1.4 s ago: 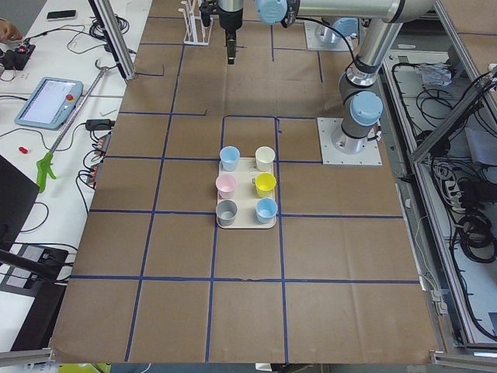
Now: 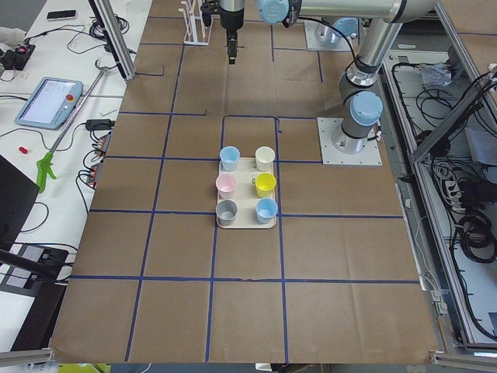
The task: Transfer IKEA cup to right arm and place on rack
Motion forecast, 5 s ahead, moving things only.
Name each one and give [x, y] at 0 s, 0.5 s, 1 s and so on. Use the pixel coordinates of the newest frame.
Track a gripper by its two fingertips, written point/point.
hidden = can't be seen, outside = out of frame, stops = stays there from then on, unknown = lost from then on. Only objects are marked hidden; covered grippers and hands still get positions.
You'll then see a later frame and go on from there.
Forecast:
light blue cup: [230, 158] [230, 158] [230, 158] [230, 158] [230, 158] [230, 158] [230, 158] [230, 158] [229, 154] [229, 148] [219, 118]
robot's left gripper: [232, 64]/[231, 49] [234, 77]/[233, 61] [240, 109]/[239, 90] [235, 127]/[234, 109] [227, 146]/[227, 128] [225, 155]/[225, 138] [231, 158]/[231, 141] [232, 157]/[232, 143] [233, 152]/[233, 150] [230, 141]/[230, 141] [216, 113]/[216, 112]

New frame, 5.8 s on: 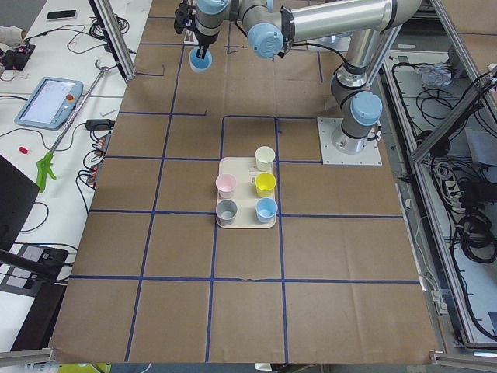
light blue cup: [200, 60] [206, 40] [213, 21] [216, 18] [220, 17] [224, 17] stops
robot's left gripper: [202, 40]/[202, 40] [206, 24]/[206, 23] [221, 16]/[221, 16] [225, 14]/[226, 13] [228, 12]/[229, 11] [234, 11]/[234, 10] stops
robot's right gripper: outside outside outside/[226, 0] outside/[237, 10] outside/[239, 12] outside/[239, 18] outside/[231, 20] [219, 4]/[228, 23] [217, 5]/[226, 25] [217, 7]/[225, 25] [217, 10]/[223, 23]

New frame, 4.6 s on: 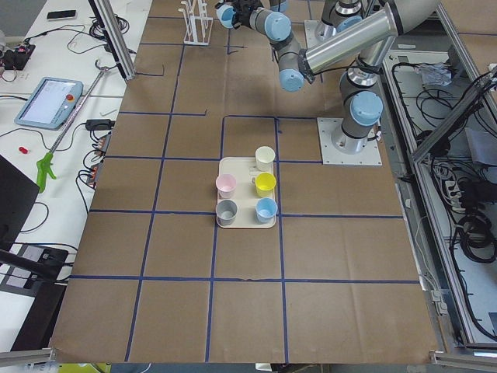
light blue cup: [226, 16] [225, 15] [221, 11] [216, 6] [210, 3] [202, 2] hidden hidden hidden hidden [179, 5]
robot's left gripper: [236, 11]/[236, 11] [234, 11]/[235, 11] [227, 21]/[237, 8] [221, 32]/[234, 12] [218, 61]/[222, 40] [230, 78]/[228, 59] [244, 76]/[240, 59] [242, 69]/[239, 53] [228, 65]/[226, 50] stops
robot's right gripper: [217, 9]/[224, 24] [217, 10]/[223, 24] [217, 9]/[223, 23] [213, 6]/[220, 20] outside/[207, 3] outside outside outside outside outside [173, 1]/outside

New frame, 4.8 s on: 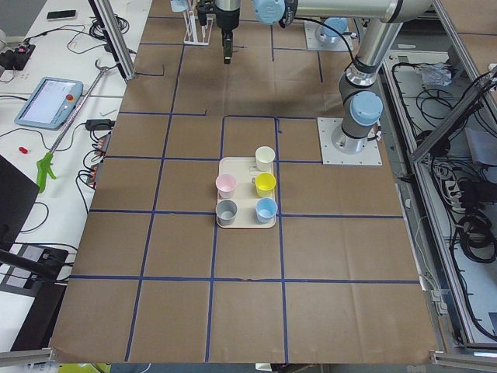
light blue cup: [179, 2] [180, 8] [182, 14] stops
cream cup: [265, 159] [265, 159] [265, 159] [265, 159] [265, 159] [265, 159] [265, 159] [264, 158] [258, 148] [251, 139] [242, 124]
robot's left gripper: [227, 64]/[226, 49] [228, 69]/[227, 54] [243, 95]/[242, 78] [266, 130]/[265, 111] [270, 147]/[269, 129] [266, 152]/[265, 134] [263, 158]/[263, 141] [268, 158]/[267, 146] [269, 150]/[269, 150] [261, 147]/[261, 146] [245, 114]/[245, 114]
robot's right gripper: outside [174, 3]/outside [173, 1]/outside outside outside outside outside outside outside outside outside/[228, 2]

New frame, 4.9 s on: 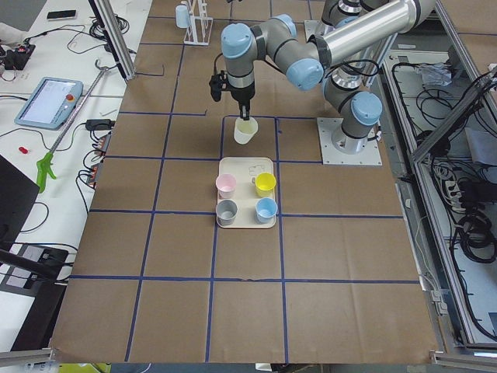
cream cup: [245, 131] [228, 92] [211, 54] [196, 20] [204, 20] [213, 20] [216, 22] [219, 24] stops
robot's left gripper: [248, 122]/[248, 121] [229, 83]/[229, 82] [208, 40]/[208, 39] [205, 13]/[205, 12] [214, 16]/[215, 16] [226, 18]/[226, 18] [230, 22]/[231, 21] stops
robot's right gripper: outside/[227, 2] outside/[230, 3] outside/[231, 4] outside/[231, 4] outside/[232, 3] outside/[233, 6] [227, 1]/[238, 17] [226, 5]/[237, 21] [217, 11]/[230, 26] [210, 13]/[223, 29] [210, 17]/[224, 31]

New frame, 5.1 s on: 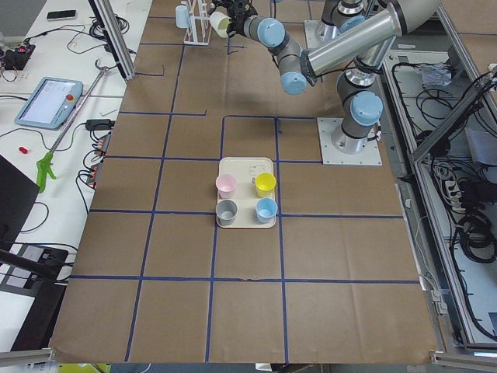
cream cup: [221, 25] [221, 25] [221, 26] [222, 26] [223, 26] [217, 21] [210, 15] hidden hidden hidden hidden
robot's left gripper: [232, 22]/[232, 21] [231, 22]/[232, 21] [231, 22]/[232, 22] [231, 21]/[232, 21] [226, 28]/[237, 14] [222, 34]/[236, 16] [220, 55]/[227, 33] [222, 75]/[221, 54] [234, 71]/[231, 54] stops
robot's right gripper: [210, 17]/[224, 32] [211, 18]/[224, 32] [213, 21]/[224, 33] [214, 23]/[224, 34] [215, 23]/[224, 34] [214, 23]/[224, 34] [206, 15]/[215, 26] outside/[202, 8] outside outside outside

